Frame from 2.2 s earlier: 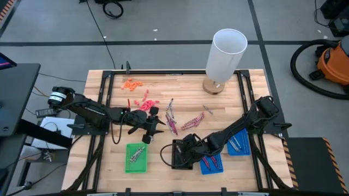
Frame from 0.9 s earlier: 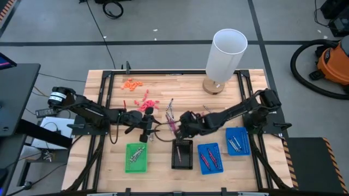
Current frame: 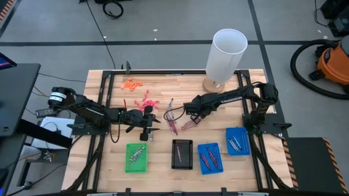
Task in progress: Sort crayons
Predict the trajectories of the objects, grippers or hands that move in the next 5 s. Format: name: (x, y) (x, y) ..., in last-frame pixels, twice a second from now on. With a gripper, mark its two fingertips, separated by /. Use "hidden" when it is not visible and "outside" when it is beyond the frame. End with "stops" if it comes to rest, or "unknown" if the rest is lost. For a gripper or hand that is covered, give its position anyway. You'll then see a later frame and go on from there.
gray-blue crayon: hidden (208, 109) (208, 109) hidden hidden hidden hidden (234, 144) stops
robot's right gripper: (203, 112)/(205, 110) (206, 109)/(208, 107) (207, 111)/(209, 109) (208, 113)/(209, 112) (209, 112)/(210, 111) (217, 126)/(218, 126) (234, 136)/(236, 136) (234, 142)/(236, 142) (233, 139)/(237, 139) (202, 124)/(205, 122) (197, 127)/(197, 123)

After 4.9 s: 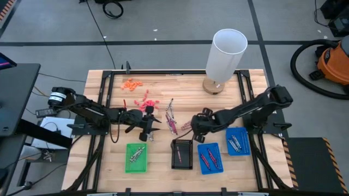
robot's left gripper: (162, 123)/(160, 129) (164, 121)/(163, 127) (165, 120)/(165, 126) stops
robot's right gripper: (196, 127)/(197, 124) (200, 126)/(200, 122) (202, 123)/(201, 120) (202, 121)/(201, 118) (203, 124)/(201, 121) (202, 123)/(200, 120) (203, 125)/(201, 122) (203, 125)/(203, 124) (194, 131)/(194, 130) (186, 148)/(185, 147) (184, 154)/(183, 152)

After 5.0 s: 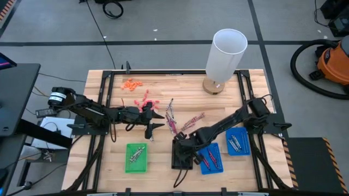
pink crayon: (198, 119) (198, 119) hidden hidden hidden hidden hidden hidden hidden (183, 152) (183, 153)
robot's left gripper: (165, 118)/(165, 125) (165, 118)/(165, 125) (165, 118)/(165, 125) (165, 118)/(165, 125) (165, 118)/(165, 125) (164, 118)/(165, 125) (164, 118)/(165, 125) (164, 118)/(165, 124) (164, 118)/(165, 124) (165, 118)/(165, 124) (162, 127)/(161, 134)
robot's right gripper: (184, 154)/(183, 152) (185, 150)/(183, 148) (187, 129)/(185, 126) (197, 123)/(196, 120) (199, 121)/(199, 118) (199, 124)/(198, 122) (200, 123)/(200, 123) (194, 125)/(194, 124) (183, 148)/(182, 147) (183, 153)/(183, 152) (185, 144)/(183, 140)

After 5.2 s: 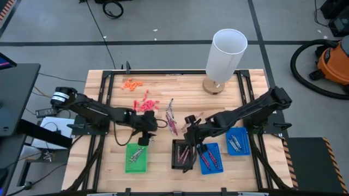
robot's left gripper: (157, 129)/(156, 135) (157, 132)/(153, 138) (155, 129)/(152, 133) (155, 129)/(151, 131) (153, 129)/(149, 131) (153, 129)/(150, 131) (151, 130)/(151, 130) (155, 130)/(155, 130) (143, 148)/(143, 148) (130, 153)/(130, 154) (131, 154)/(131, 155)

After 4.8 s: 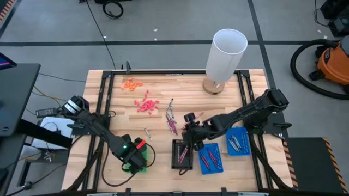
robot's left gripper: (133, 155)/(133, 156) (130, 153)/(131, 155) (144, 146)/(145, 151) (152, 133)/(150, 137) (150, 129)/(147, 132) (150, 130)/(148, 133) (153, 131)/(150, 134) (154, 130)/(151, 133) (151, 132)/(151, 132) (150, 130)/(150, 130) (148, 137)/(148, 137)
robot's right gripper: (185, 134)/(184, 130) (183, 136)/(182, 132) (181, 136)/(180, 132) (181, 136)/(180, 132) (181, 137)/(180, 134) (180, 137)/(179, 134) (180, 138)/(179, 134) (180, 137)/(179, 134) (179, 138)/(179, 134) (179, 137)/(177, 133) (175, 134)/(174, 131)

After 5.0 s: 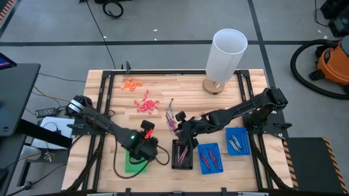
robot's left gripper: (148, 137)/(148, 137) (140, 149)/(140, 150) (136, 152)/(136, 152) (137, 153)/(137, 154) (138, 153)/(140, 156) (145, 137)/(146, 141) (157, 119)/(157, 123) (169, 105)/(170, 109) (171, 99)/(173, 103) stops
robot's right gripper: (175, 134)/(174, 131) (174, 133)/(172, 130) (174, 133)/(172, 130) (174, 134)/(172, 130) (174, 134)/(172, 131) (177, 132)/(176, 128) (184, 137)/(184, 133) (191, 138)/(192, 134) stops

